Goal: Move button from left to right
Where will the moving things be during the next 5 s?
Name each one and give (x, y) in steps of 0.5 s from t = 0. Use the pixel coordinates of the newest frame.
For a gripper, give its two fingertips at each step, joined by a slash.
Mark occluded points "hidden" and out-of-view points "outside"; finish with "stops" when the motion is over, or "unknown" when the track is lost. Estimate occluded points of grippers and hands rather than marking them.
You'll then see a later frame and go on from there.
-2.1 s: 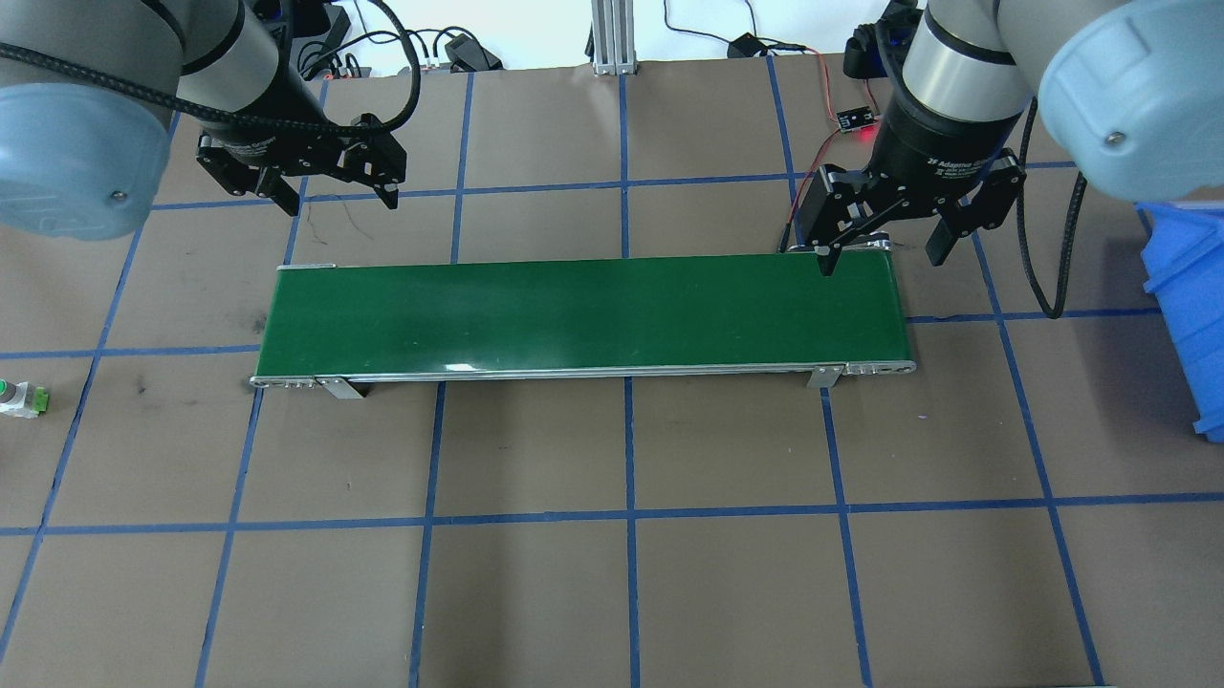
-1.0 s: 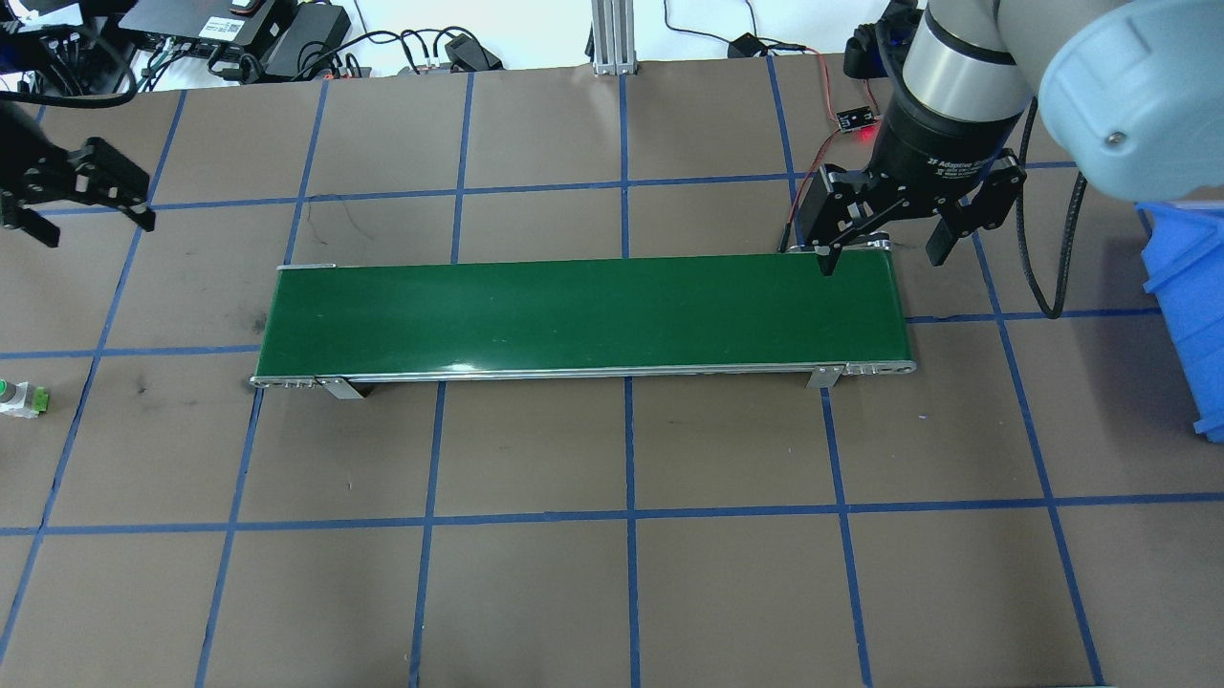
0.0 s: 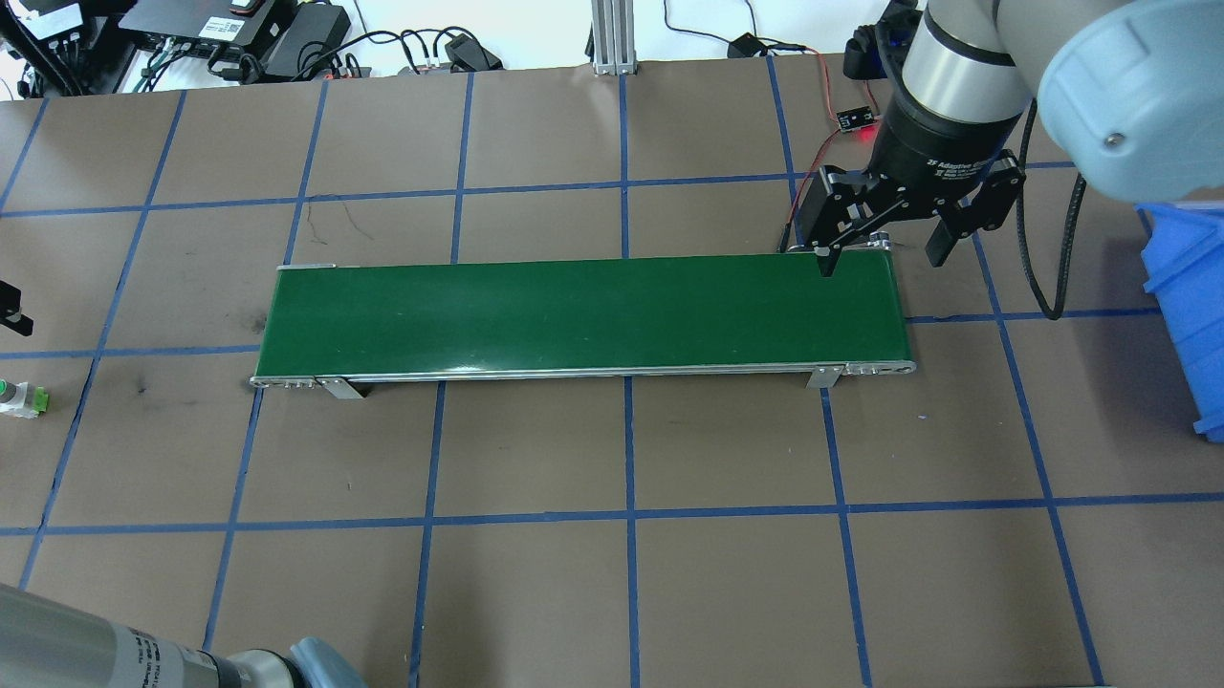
green-capped white push button: (21, 399) (21, 399) (21, 399) (21, 400) (19, 401) (4, 387) (11, 312) (145, 233) (241, 290) (273, 315) (299, 317)
robot's left gripper: outside/(28, 327) outside/(4, 364) outside/(32, 383) outside/(47, 398) (30, 408)/(30, 408) (14, 394)/(14, 394) (16, 311)/(16, 311) (162, 232)/(162, 232) (265, 296)/(265, 296) (268, 319)/(300, 317) (252, 318)/(319, 314)

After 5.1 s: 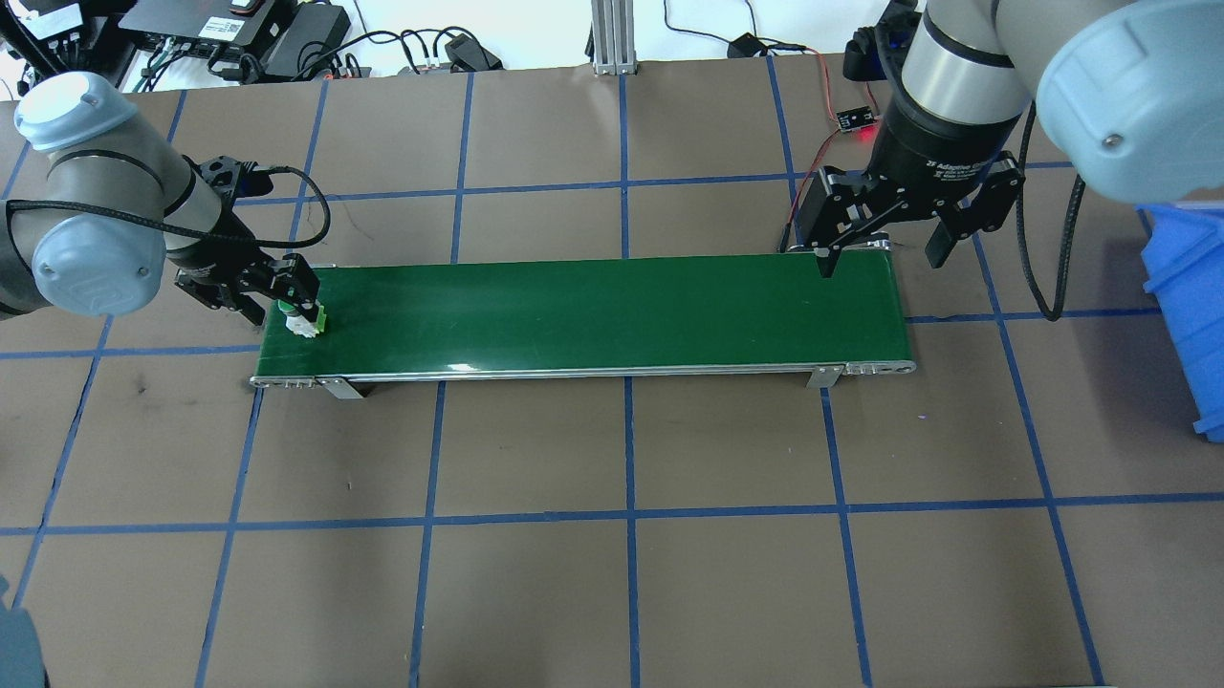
green-capped white push button: (302, 317) (344, 314) (386, 312) (429, 310) (468, 310) (507, 308) (547, 307) (587, 306) (628, 306) (667, 304) (711, 303)
robot's left gripper: (252, 317)/(319, 312) (277, 321)/(355, 309) (277, 300)/(363, 291) (271, 302)/(359, 294) (269, 297)/(355, 293) (262, 294)/(350, 290) stops
robot's right gripper: (826, 268)/(928, 260) (826, 268)/(928, 260) (815, 253)/(913, 246) (793, 251)/(876, 245) (782, 264)/(855, 260) (767, 249)/(836, 258) (767, 243)/(833, 260) (768, 247)/(834, 263) (768, 248)/(834, 265) (767, 248)/(834, 266) (762, 257)/(828, 272)

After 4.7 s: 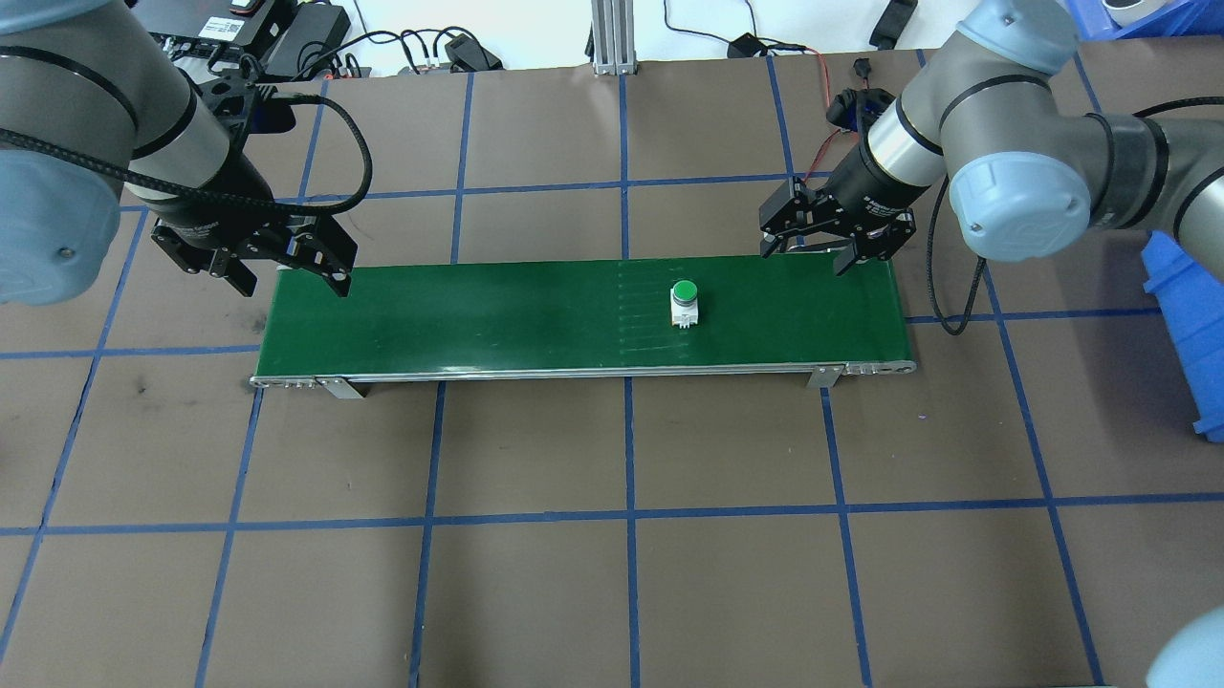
green-capped white push button: (685, 304) (727, 302) (771, 302) (809, 302) (896, 260) (1025, 217) (1153, 203) hidden hidden hidden hidden
robot's right gripper: (766, 251)/(833, 268) (750, 263)/(816, 277) (750, 279)/(808, 289) (796, 309)/(805, 310) (851, 280)/(851, 280) (1019, 211)/(1019, 211) outside outside outside outside outside

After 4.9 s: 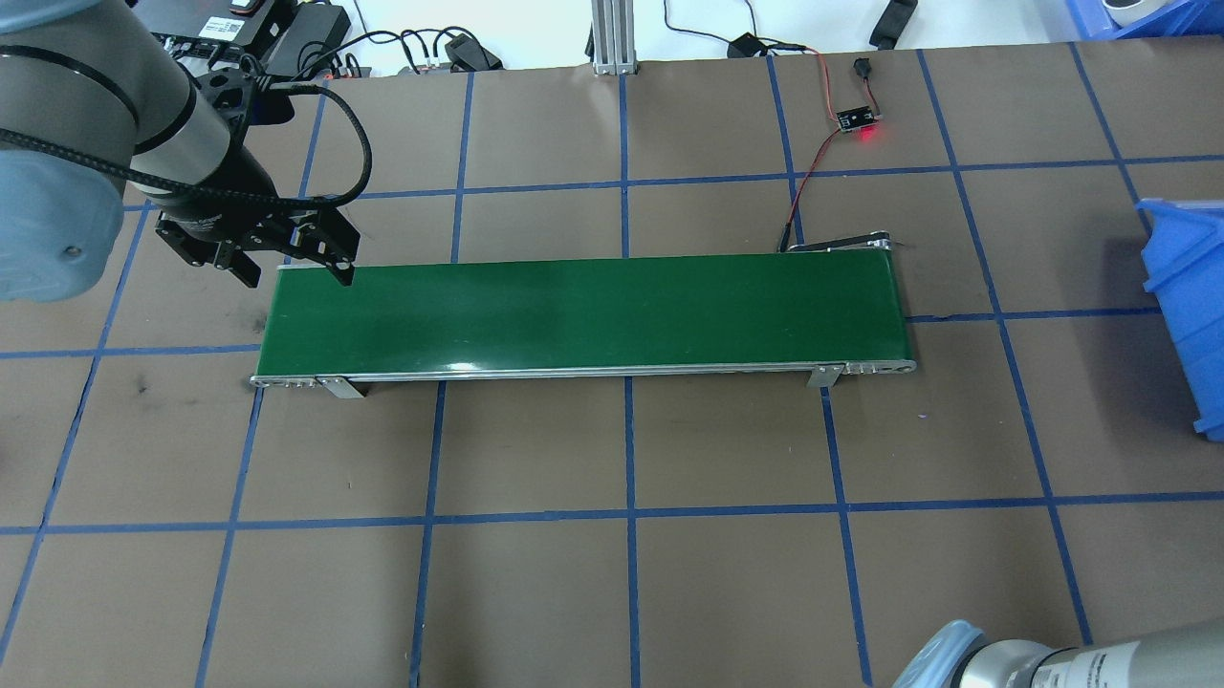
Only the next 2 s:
robot's right gripper: outside outside (1095, 201)/(1202, 175) (947, 204)/(1054, 185) (900, 217)/(1004, 195)

